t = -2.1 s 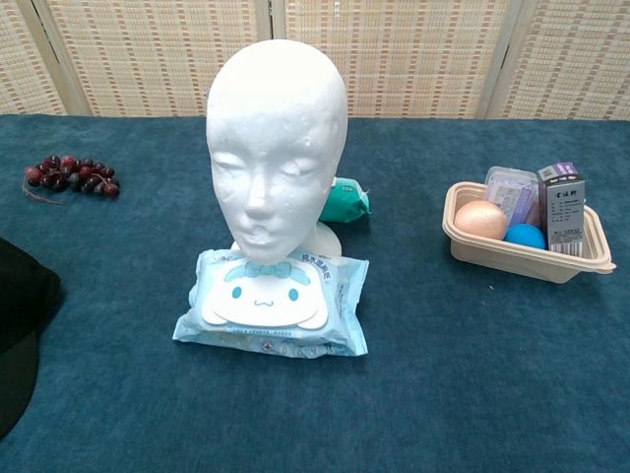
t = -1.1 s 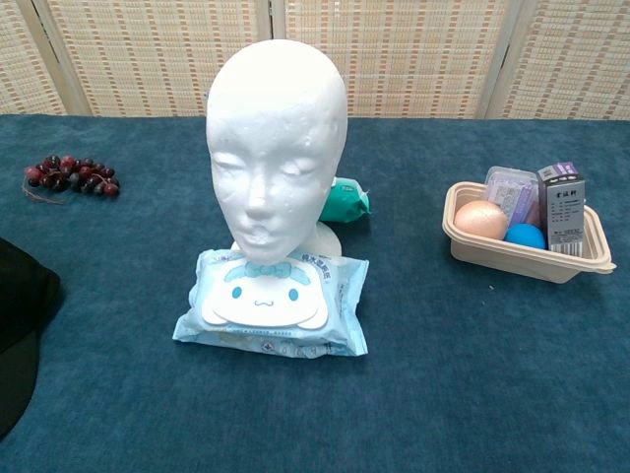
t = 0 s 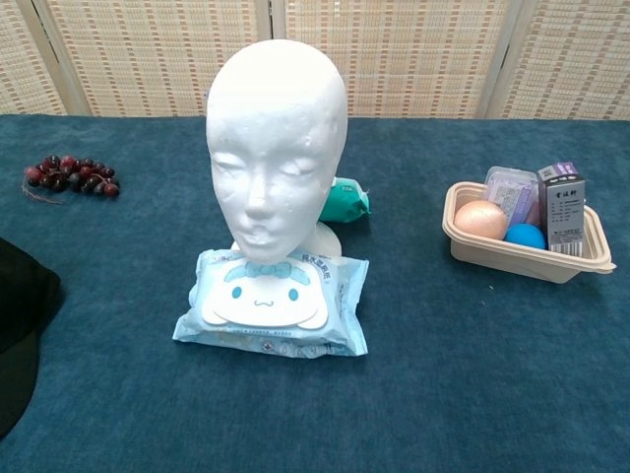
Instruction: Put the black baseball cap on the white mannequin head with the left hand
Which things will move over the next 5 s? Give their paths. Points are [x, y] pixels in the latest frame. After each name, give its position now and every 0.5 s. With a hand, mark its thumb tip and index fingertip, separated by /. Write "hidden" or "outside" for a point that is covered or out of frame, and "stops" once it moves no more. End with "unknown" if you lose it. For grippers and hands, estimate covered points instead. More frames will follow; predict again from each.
black baseball cap: [12, 323] [12, 323] [12, 323] [12, 321] [14, 298] [16, 281] [17, 263] [18, 250] [20, 246] stops

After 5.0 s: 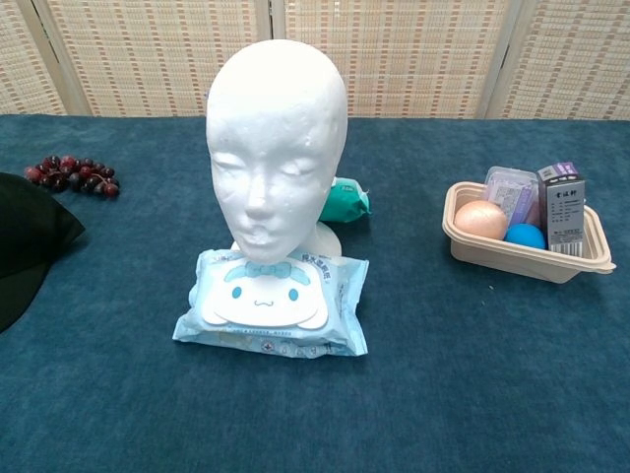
black baseball cap: [21, 244] [21, 244] [21, 244] [21, 244] [21, 244] [21, 242] [21, 235] [24, 227] [26, 217] [28, 210] [29, 209]

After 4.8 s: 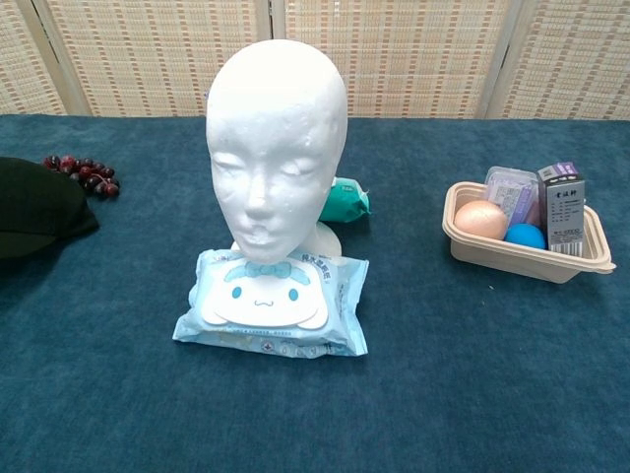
black baseball cap: [29, 207] [29, 211] [29, 210] [30, 207] [28, 199] [24, 189] [16, 179] [12, 173] [9, 165] [13, 108] [26, 69]

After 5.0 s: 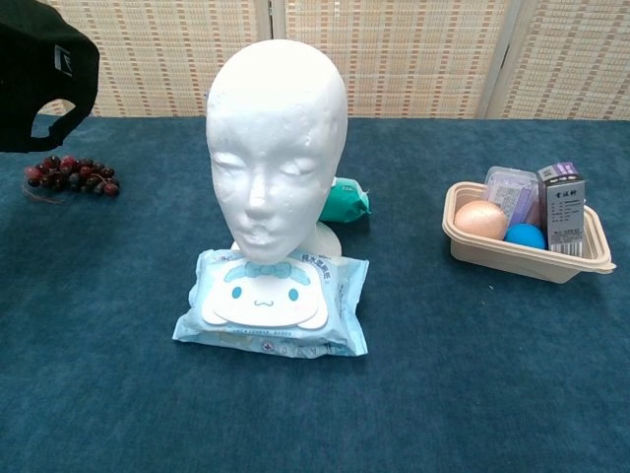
black baseball cap: [26, 69] [35, 50] [51, 55] [70, 45] [90, 35] [113, 29] [144, 24] [161, 24] [179, 21] [201, 17] [223, 19]
left robot hand: outside outside outside outside outside outside outside outside outside [192, 0]/[187, 0] [221, 0]/[215, 0]

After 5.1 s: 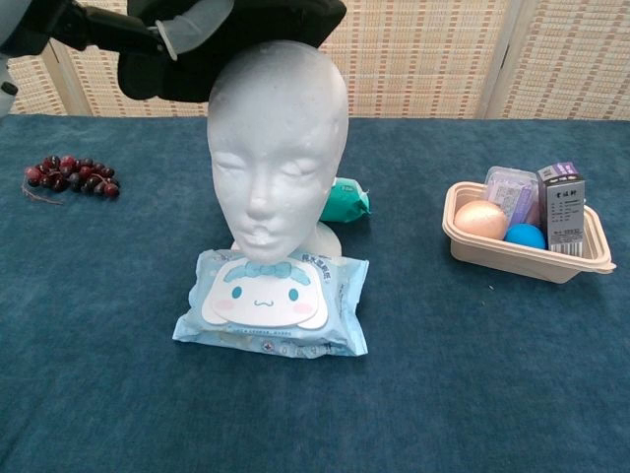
black baseball cap: [227, 20] [236, 23] [242, 32] [248, 44] [254, 54] [267, 69] [272, 84] [271, 84] [270, 79] [263, 73] [260, 86]
left robot hand: [228, 0]/[222, 0] [246, 39]/[238, 19] [257, 65]/[250, 47] [265, 95]/[258, 79] [267, 116]/[259, 100] [274, 145]/[267, 130] [274, 174]/[268, 158] [261, 176]/[256, 160] [247, 168]/[243, 152] [225, 154]/[227, 136] [207, 167]/[237, 141]

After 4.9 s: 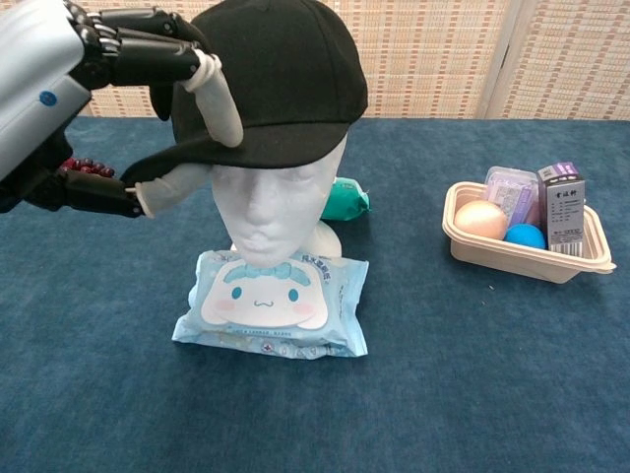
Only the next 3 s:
left robot hand: [208, 165]/[234, 143] [207, 182]/[250, 131] [215, 209]/[266, 108] [206, 209]/[257, 91] [139, 205]/[180, 92] [87, 217]/[125, 112] outside

